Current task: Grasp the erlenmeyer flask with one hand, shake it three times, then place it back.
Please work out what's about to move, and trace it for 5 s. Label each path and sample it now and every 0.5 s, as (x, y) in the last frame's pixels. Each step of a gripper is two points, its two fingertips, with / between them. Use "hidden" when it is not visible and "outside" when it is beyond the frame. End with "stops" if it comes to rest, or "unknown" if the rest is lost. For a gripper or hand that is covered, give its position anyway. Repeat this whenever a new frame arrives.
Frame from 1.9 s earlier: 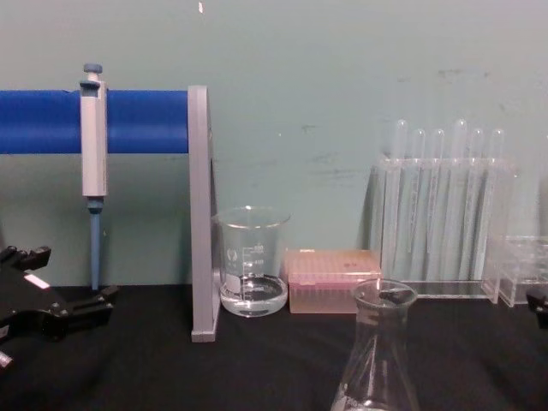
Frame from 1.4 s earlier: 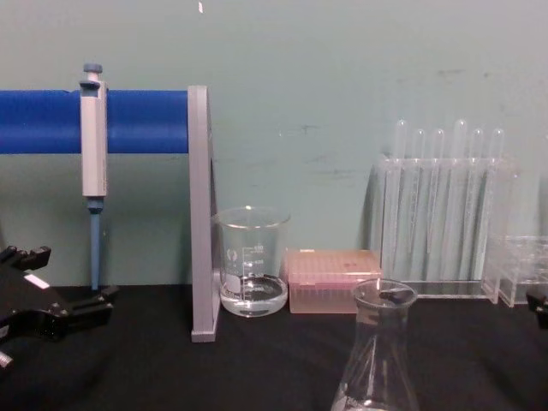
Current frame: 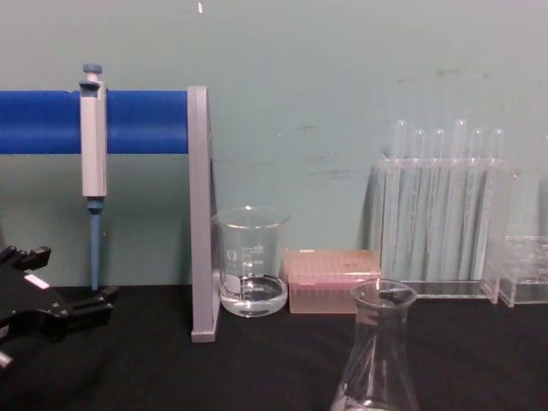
right gripper: outside (515, 380)/(541, 329) (467, 376)/(487, 321) (427, 371)/(443, 314) (399, 364)/(415, 307) (371, 358)/(387, 301) (360, 355)/(376, 299) (360, 355)/(377, 299) (360, 354)/(376, 300) (361, 345)/(375, 308) (362, 340)/(374, 313)

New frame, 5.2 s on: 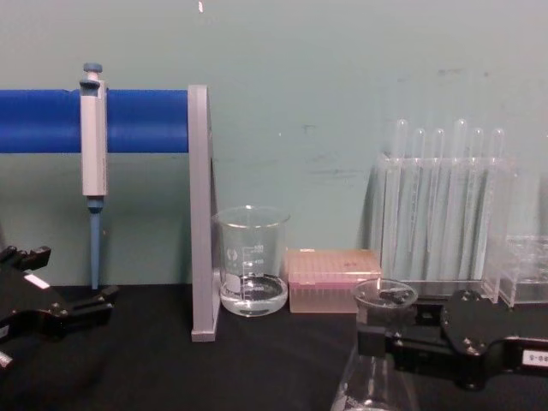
glass erlenmeyer flask: (377, 385) (390, 320) (404, 255) (419, 223) (408, 229) (384, 239) (319, 266) (372, 241) (470, 229) (498, 229) (402, 244)
right gripper: (362, 340)/(374, 313) (379, 264)/(394, 242) (395, 187)/(413, 171) (407, 156)/(432, 140) (396, 162)/(421, 144) (371, 172)/(397, 150) (304, 194)/(326, 164) (356, 176)/(381, 152) (454, 165)/(481, 146) (482, 164)/(511, 146) (391, 176)/(418, 153)

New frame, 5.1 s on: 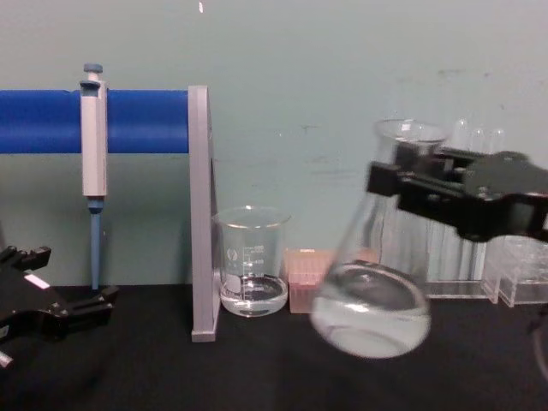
glass erlenmeyer flask: (383, 247) (360, 247) (396, 239) (486, 225) (442, 238) (398, 252) (380, 263) (381, 295) (379, 325) (377, 353) (375, 374)
right gripper: (372, 178)/(399, 154) (349, 178)/(373, 154) (385, 172)/(410, 150) (476, 162)/(504, 146) (432, 173)/(457, 155) (387, 184)/(410, 165) (371, 194)/(391, 172) (372, 226)/(389, 202) (370, 261)/(384, 237) (366, 296)/(379, 272) (363, 320)/(375, 297)

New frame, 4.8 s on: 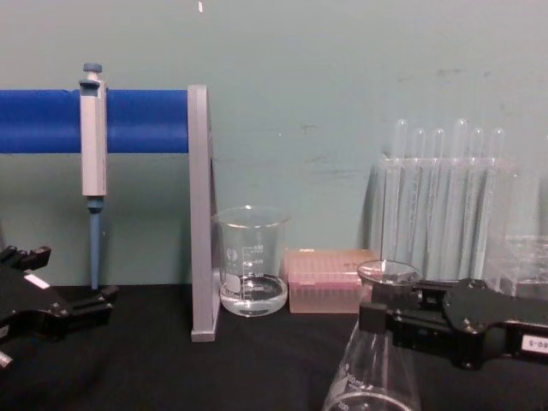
glass erlenmeyer flask: (376, 371) (375, 378) (373, 385) stops
right gripper: (364, 317)/(376, 294) (361, 326)/(374, 302) (359, 335)/(372, 310) (358, 335)/(371, 310) (358, 336)/(371, 311) (356, 346)/(374, 310) (355, 357)/(377, 310) (355, 358)/(378, 311) (382, 394)/(400, 341) (438, 383)/(462, 339) (469, 302)/(512, 270)

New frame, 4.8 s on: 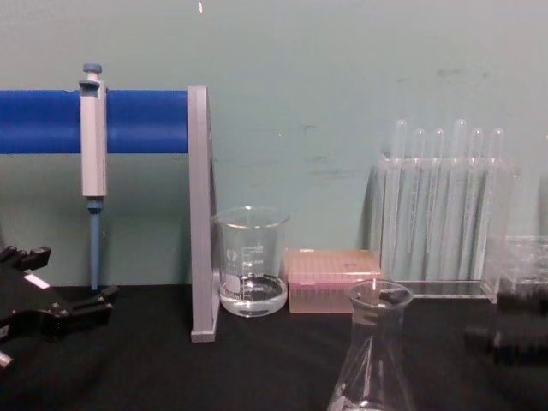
right gripper: (468, 340)/(501, 301) (469, 246)/(527, 223) (464, 279)/(524, 261) (460, 306)/(521, 291) stops

